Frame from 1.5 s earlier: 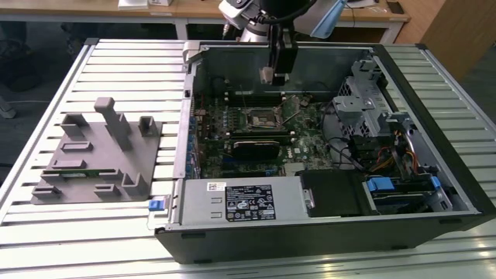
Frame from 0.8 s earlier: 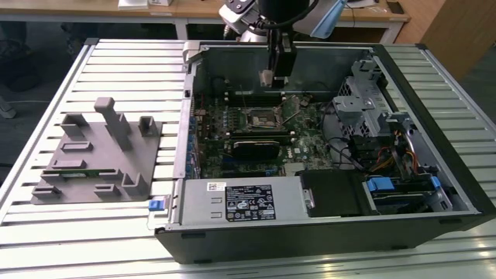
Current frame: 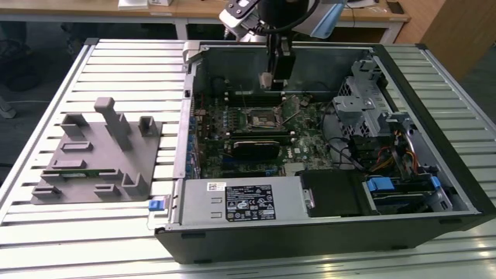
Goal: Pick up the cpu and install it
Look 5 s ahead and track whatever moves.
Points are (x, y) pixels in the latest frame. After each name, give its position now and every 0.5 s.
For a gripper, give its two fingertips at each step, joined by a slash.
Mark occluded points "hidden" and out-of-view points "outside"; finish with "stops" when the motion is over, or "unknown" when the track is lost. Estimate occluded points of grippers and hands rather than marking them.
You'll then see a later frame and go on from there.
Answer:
silver square CPU: (271, 81) (271, 82) (271, 83) (270, 85) (269, 87) (268, 89) (268, 91) (268, 92) stops
gripper: (275, 97)/(272, 81) (275, 99)/(272, 83) (274, 100)/(272, 84) (274, 101)/(271, 85) (274, 102)/(270, 87) (273, 104)/(270, 89) (272, 105)/(269, 90) (272, 106)/(269, 91) stops

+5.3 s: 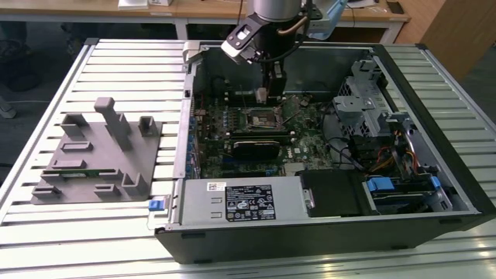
silver square CPU: (267, 95) (266, 96) (265, 98) (265, 99) (264, 101) (263, 103) (263, 106) (263, 109) stops
gripper: (270, 108)/(267, 94) (270, 108)/(267, 94) (269, 108)/(266, 94) (268, 110)/(265, 96) (268, 113)/(265, 99) (267, 115)/(264, 102) (266, 118)/(264, 104) (266, 120)/(263, 107) stops

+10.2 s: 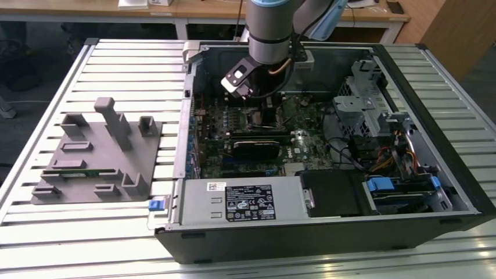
gripper: (265, 130)/(263, 113) (265, 129)/(263, 112) (265, 129)/(263, 112) (265, 129)/(263, 112) (265, 128)/(263, 111) (265, 127)/(263, 110) (266, 124)/(263, 107) (266, 121)/(264, 110) (265, 119)/(264, 112) stops

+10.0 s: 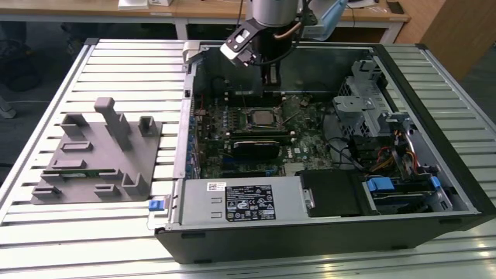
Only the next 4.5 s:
gripper: (267, 100)/(267, 100) (268, 97)/(268, 97) (268, 100)/(268, 100) (272, 100)/(272, 100) (277, 100)/(277, 100) (279, 100)/(279, 100) (283, 100)/(282, 100) stops

